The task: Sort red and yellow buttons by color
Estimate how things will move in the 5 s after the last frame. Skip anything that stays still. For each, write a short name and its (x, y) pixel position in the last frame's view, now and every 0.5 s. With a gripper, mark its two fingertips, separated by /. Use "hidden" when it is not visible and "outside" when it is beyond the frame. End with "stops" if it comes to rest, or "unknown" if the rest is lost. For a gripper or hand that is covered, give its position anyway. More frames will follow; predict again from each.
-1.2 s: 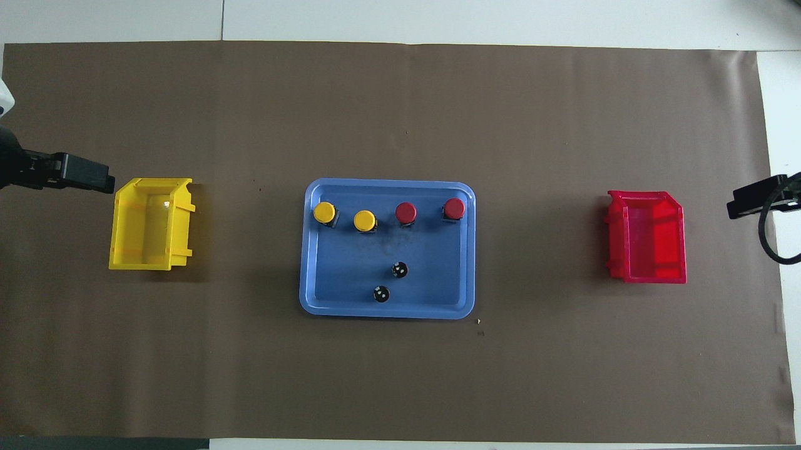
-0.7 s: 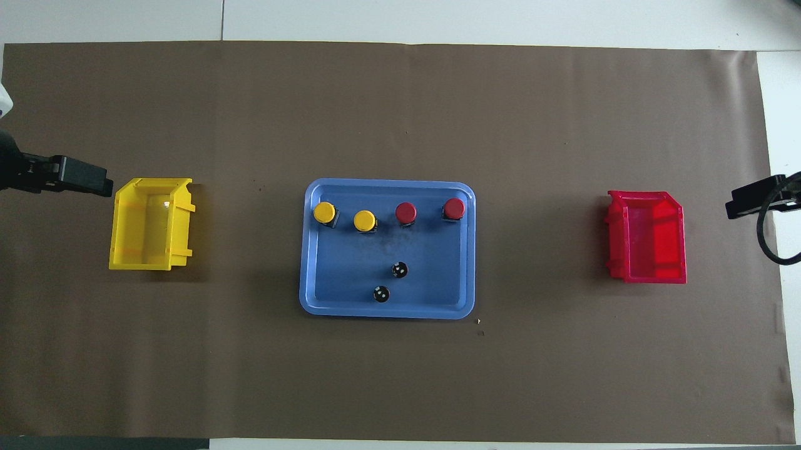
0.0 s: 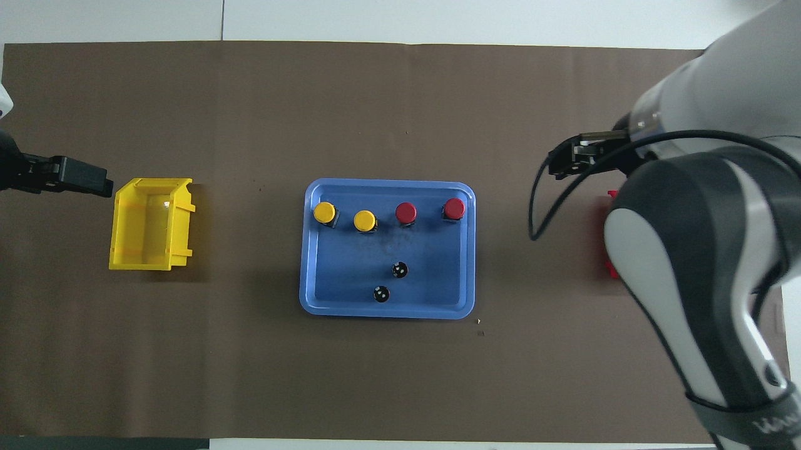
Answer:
red button: (453, 210) hidden (453, 210) hidden hidden (668, 233) (657, 244) (648, 255) stops
yellow button: (325, 214) (325, 214) (325, 214) (325, 214) (325, 214) (325, 214) (324, 212) (323, 209) (199, 212) (127, 225) (132, 237)
robot's left gripper: (104, 187)/(37, 185) (104, 187)/(37, 185) (104, 188)/(37, 185) (103, 191)/(36, 190) (291, 207)/(240, 210) (330, 209)/(295, 212) (336, 210)/(302, 212) (331, 205)/(311, 207) (210, 205)/(185, 205) (113, 221)/(90, 221) (142, 233)/(121, 232)
robot's right gripper: (613, 169)/(549, 170) (484, 181)/(435, 179) (474, 203)/(432, 202) (467, 210)/(444, 210) (569, 185)/(547, 187) (690, 231)/(670, 235) (668, 242)/(649, 246) (658, 250)/(640, 254) (661, 253)/(642, 257) (677, 238)/(647, 246) (504, 179)/(463, 181)

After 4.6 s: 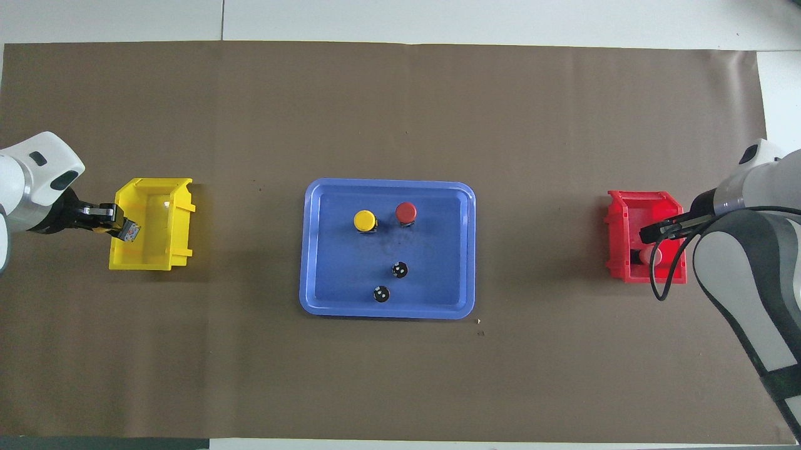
red button: (405, 214) hidden hidden hidden hidden hidden (665, 204) (652, 216) stops
yellow button: (118, 228) (136, 239) (148, 245) stops
yellow button: (365, 221) (365, 221) (365, 221) (365, 221) (365, 221) (365, 221) (365, 221) hidden hidden hidden (125, 170)
robot's left gripper: (117, 223)/(95, 223) (148, 235)/(127, 235) (155, 234)/(120, 234) (110, 206)/(51, 203) (143, 198)/(84, 196) (223, 188)/(168, 189) (367, 222)/(320, 226) (376, 216)/(333, 221) (371, 215)/(351, 219) (279, 171)/(256, 175) (125, 160)/(100, 161)
robot's right gripper: (675, 227)/(642, 235) (457, 182)/(418, 183) (409, 189)/(376, 189) (418, 202)/(385, 202) (420, 213)/(392, 214) (507, 176)/(484, 179) (695, 198)/(674, 203) (673, 215)/(654, 220) (664, 218)/(645, 223) (682, 211)/(648, 221) (757, 188)/(701, 200)

